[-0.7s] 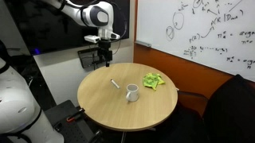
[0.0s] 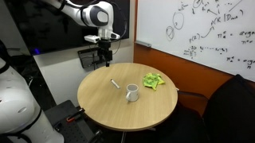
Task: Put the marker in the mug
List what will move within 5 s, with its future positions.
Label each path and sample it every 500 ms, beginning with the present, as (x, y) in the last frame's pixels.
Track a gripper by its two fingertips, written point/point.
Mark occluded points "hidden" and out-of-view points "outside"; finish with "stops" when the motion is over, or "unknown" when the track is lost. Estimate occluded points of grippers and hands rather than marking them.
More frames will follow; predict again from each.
gripper: (108, 67)/(101, 63) (108, 67)/(101, 63) (110, 67)/(101, 64) (115, 66)/(105, 66) (116, 65)/(107, 67) (112, 66)/(103, 68) (113, 67)/(105, 70) (115, 75)/(107, 78) (115, 77)/(107, 80) (116, 80)/(110, 82) (114, 81)/(112, 81)

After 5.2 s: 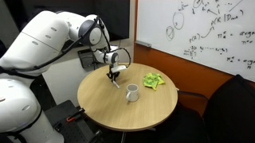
white marker with black cap: (116, 83) (121, 78) (124, 76) (126, 74) (128, 73) hidden hidden hidden (129, 82) (131, 85) (132, 88)
gripper: (114, 81)/(112, 81) (119, 74)/(117, 75) (125, 69)/(122, 70) (126, 66)/(124, 67) (129, 67)/(126, 68) (131, 69)/(128, 69) (131, 69)/(128, 70) (130, 68)/(127, 69) (130, 72)/(127, 73) (132, 78)/(128, 78) (136, 81)/(126, 81)

